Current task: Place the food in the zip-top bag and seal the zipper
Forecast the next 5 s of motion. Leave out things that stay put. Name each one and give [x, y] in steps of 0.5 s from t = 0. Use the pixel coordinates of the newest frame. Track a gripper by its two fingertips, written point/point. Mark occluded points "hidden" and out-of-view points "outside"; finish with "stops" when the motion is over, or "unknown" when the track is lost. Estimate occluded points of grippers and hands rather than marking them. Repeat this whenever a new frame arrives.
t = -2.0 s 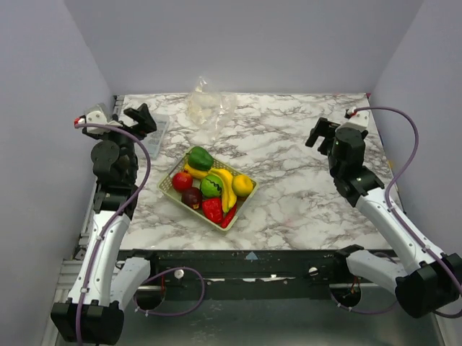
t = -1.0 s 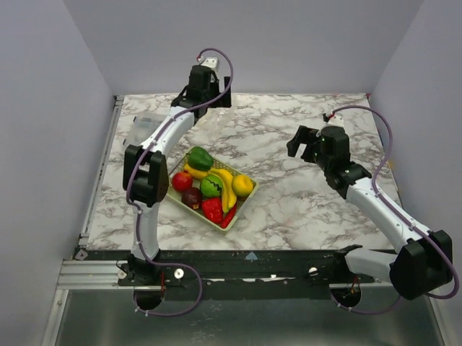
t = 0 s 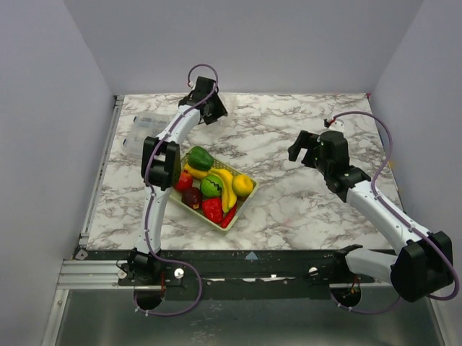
clear zip-top bag: [212, 110] [216, 114] [237, 103] [256, 149] [271, 158] [285, 160] [287, 178] [281, 186] [277, 188] [279, 191] [293, 192]
robot's left gripper: [216, 120]/[225, 114] [221, 116]/[222, 116] [233, 104]/[233, 104] [249, 145]/[249, 145] [259, 159]/[259, 159] [252, 158]/[261, 158] [261, 163]/[275, 174] [267, 175]/[287, 185] [278, 177]/[279, 177] [281, 181]/[282, 181] [278, 187]/[281, 187]
robot's right gripper: [290, 148]/[313, 154] [288, 150]/[310, 157] [277, 150]/[295, 159] [275, 158]/[287, 169] [278, 164]/[281, 166] [304, 151]/[304, 151] [296, 175]/[296, 175] [290, 179]/[290, 179] [291, 179]/[291, 179] [284, 187]/[291, 188] [304, 183]/[304, 183]

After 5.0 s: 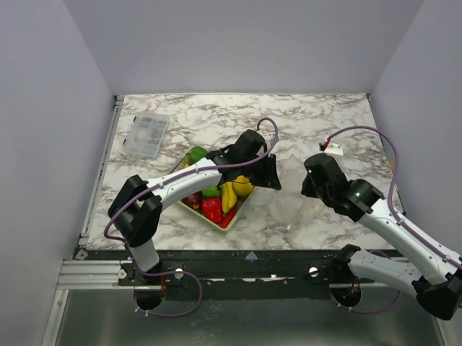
round yellow-green citrus fruit: [243, 185] [243, 185] [243, 185] [242, 185] [242, 186] [255, 181] [289, 182] [286, 182] [283, 195] [291, 208] [302, 206]
robot's left gripper: [278, 187]/[281, 188] [268, 178]/[284, 183] [233, 168]/[254, 175] [231, 178]/[251, 182] [237, 184]/[246, 185] [248, 171]/[257, 173] [285, 178]/[291, 179] [282, 176]/[290, 176] [274, 177]/[291, 180] [268, 171]/[284, 179] [234, 167]/[253, 172]

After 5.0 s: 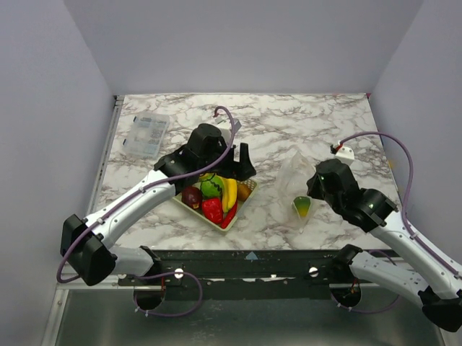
clear zip-top bag: [297, 190] [295, 190] [294, 189] [294, 189] [294, 189] [293, 189] [291, 189] [287, 187] [286, 185] [287, 184] [281, 187]
round yellow-green citrus fruit: [302, 206] [300, 207] [297, 207] [298, 207] [298, 207] [298, 207] [295, 206] [292, 205] hidden [288, 204] [281, 203]
yellow banana bunch: [228, 190] [228, 190] [229, 190] [229, 190] [228, 190] [232, 189] [252, 186] [271, 202] [279, 195] [278, 187] [276, 185]
robot's left gripper: [237, 167]/[256, 172] [206, 177]/[230, 177] [200, 185]/[223, 183] [217, 185]/[237, 183] [224, 194]/[240, 193] [228, 184]/[235, 184] [249, 196]/[253, 199] [267, 208]/[268, 210] [278, 194]/[283, 194] [277, 189]/[282, 191] [272, 190]/[278, 194]
robot's right gripper: [309, 181]/[309, 181] [309, 182]/[309, 182] [308, 182]/[308, 182] [307, 183]/[307, 183] [308, 183]/[308, 183] [307, 183]/[307, 183] [299, 180]/[299, 180] [293, 178]/[293, 178] [294, 179]/[294, 179] [291, 180]/[291, 180] [285, 179]/[285, 179]

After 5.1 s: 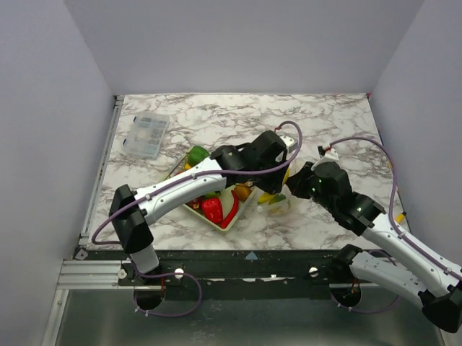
clear zip-top bag: [279, 187] [292, 194] [289, 192] [285, 191] [282, 189] [280, 189] stops
round yellow-green citrus fruit: [279, 203] [301, 209] [294, 207] [287, 206] [280, 204] [277, 205] [276, 205] [276, 208] [279, 214] stops
yellow banana bunch: [275, 185] [263, 192] [263, 193] [264, 195] [264, 196] [263, 190] [266, 188] [272, 190] [274, 193] [274, 194] [276, 196]
robot's left gripper: [274, 187]/[280, 191] [265, 192]/[271, 197] [261, 204]/[265, 209] [255, 213]/[257, 219] [260, 201]/[263, 204] [257, 194]/[261, 196] [262, 190]/[267, 192] [262, 185]/[284, 184] [254, 183]/[263, 185] [256, 177]/[261, 179] [260, 180]/[266, 181]
robot's right gripper: [285, 180]/[285, 180] [285, 177]/[285, 177] [283, 175]/[283, 175] [279, 181]/[279, 181] [281, 183]/[281, 183] [279, 186]/[279, 186] [272, 185]/[272, 185] [277, 181]/[277, 181] stops

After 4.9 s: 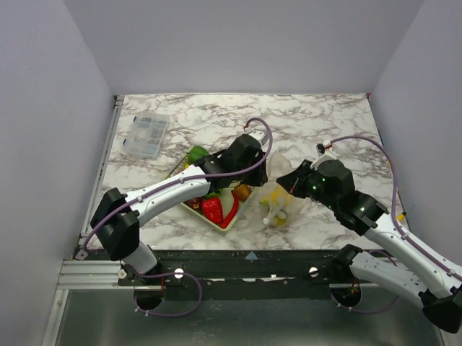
clear zip-top bag: [279, 192] [279, 192] [283, 190] [287, 186] [298, 191] [301, 192] [300, 193] stops
round yellow-green citrus fruit: [278, 216] [278, 216] [282, 212] [288, 205] [302, 210] stops
yellow banana bunch: [276, 196] [276, 197] [277, 194] [279, 190] [297, 190] stops
green bell pepper: [200, 157] [200, 157] [200, 157] [200, 157] [200, 157] hidden [200, 157] [201, 159] [201, 159] [199, 161] [214, 160]
robot's left gripper: [262, 178]/[267, 179] [263, 178]/[268, 179] [266, 180]/[269, 181] [292, 179]/[292, 179] [282, 190]/[283, 190] [250, 175]/[262, 177] [192, 168]/[215, 165] [189, 162]/[207, 147] [191, 167]/[206, 149] [192, 165]/[204, 150] [203, 162]/[219, 153]
robot's right gripper: [278, 179]/[278, 179] [279, 179]/[279, 179] [280, 180]/[280, 180] [297, 173]/[297, 173] [308, 175]/[308, 175] [309, 176]/[309, 176] stops

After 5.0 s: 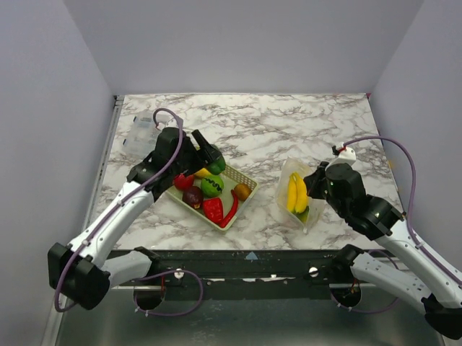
round yellow-green citrus fruit: [300, 212] [300, 212] [301, 212] [310, 213] stops
green bell pepper: [214, 160] [274, 187] [294, 189] [293, 209] stops
robot's left gripper: [202, 163]/[219, 153] [267, 181]/[278, 187] [287, 183]/[300, 189] [280, 182]/[298, 190] [239, 164]/[263, 174] [181, 166]/[208, 165] [179, 177]/[202, 168] [194, 181]/[207, 163] [197, 177]/[206, 158] [197, 176]/[203, 163] [192, 170]/[200, 157]

